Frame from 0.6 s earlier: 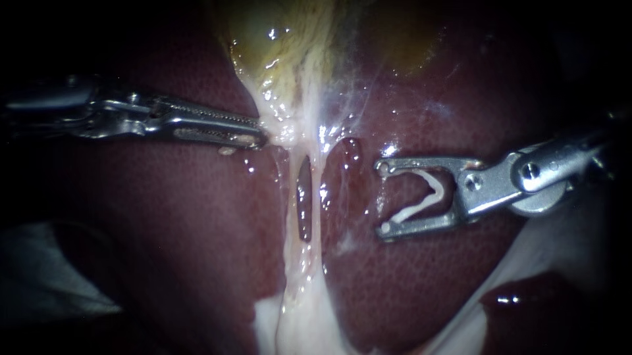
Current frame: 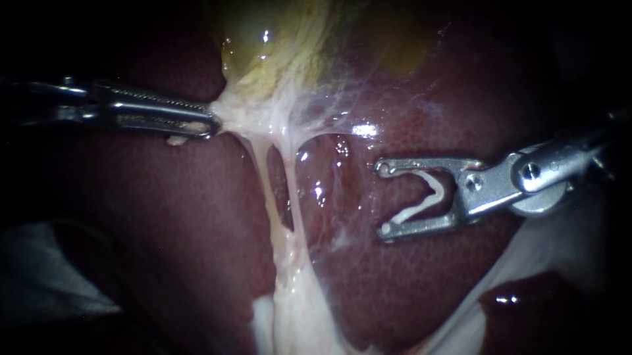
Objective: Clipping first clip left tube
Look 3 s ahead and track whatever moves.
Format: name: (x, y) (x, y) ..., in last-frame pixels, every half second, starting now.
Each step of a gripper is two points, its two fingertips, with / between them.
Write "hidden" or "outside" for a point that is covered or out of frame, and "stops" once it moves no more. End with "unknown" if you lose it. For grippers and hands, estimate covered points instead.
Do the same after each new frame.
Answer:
white surgical clip: (418, 195) (379, 210) (340, 226) (319, 231) (295, 233) (277, 244) (268, 259)
right gripper: (378, 167)/(380, 233) (342, 183)/(341, 247) (306, 200)/(302, 261) (286, 208)/(281, 263) (262, 210)/(261, 266) (241, 224)/(243, 277) (229, 244)/(232, 289)

